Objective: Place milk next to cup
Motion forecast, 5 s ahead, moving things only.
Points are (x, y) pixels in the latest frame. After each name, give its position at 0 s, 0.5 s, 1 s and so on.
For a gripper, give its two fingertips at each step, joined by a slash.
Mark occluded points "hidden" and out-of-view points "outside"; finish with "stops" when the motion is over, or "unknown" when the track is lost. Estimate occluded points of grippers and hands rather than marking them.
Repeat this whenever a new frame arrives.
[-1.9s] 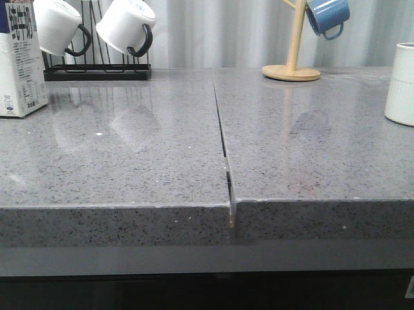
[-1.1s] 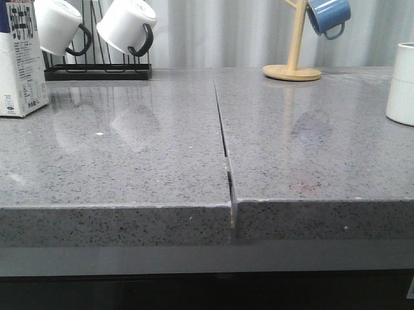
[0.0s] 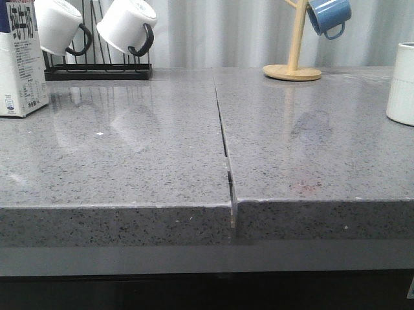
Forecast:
white HOME mug: (406, 85) (406, 85) (406, 83) (380, 77) (293, 71) (226, 82) (226, 84) stops
robot's right gripper: outside outside outside outside (329, 48)/(332, 48) (258, 82)/(261, 82) (255, 81)/(273, 83) (327, 67)/(327, 67) outside outside outside

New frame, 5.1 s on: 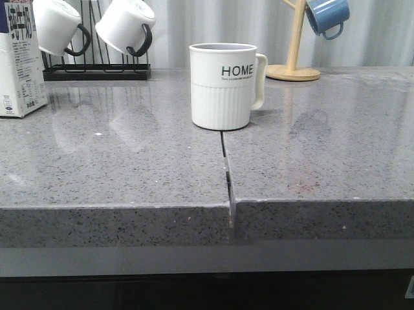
blue and white milk carton: (17, 57) (17, 57) (17, 57) (17, 57) (17, 57) (17, 56) (16, 54) (25, 49) (77, 40) (143, 51) (155, 57)
robot's left gripper: outside outside outside outside outside outside/(20, 34) outside/(36, 34) (6, 19)/(41, 17) (85, 2)/outside (161, 25)/(191, 19) (169, 30)/(201, 24)

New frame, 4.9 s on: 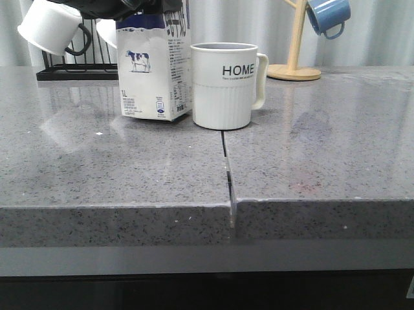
robot's left gripper: (170, 30)/(200, 24) (164, 40)/(210, 32) (150, 18)/(200, 6) outside outside outside outside outside stops

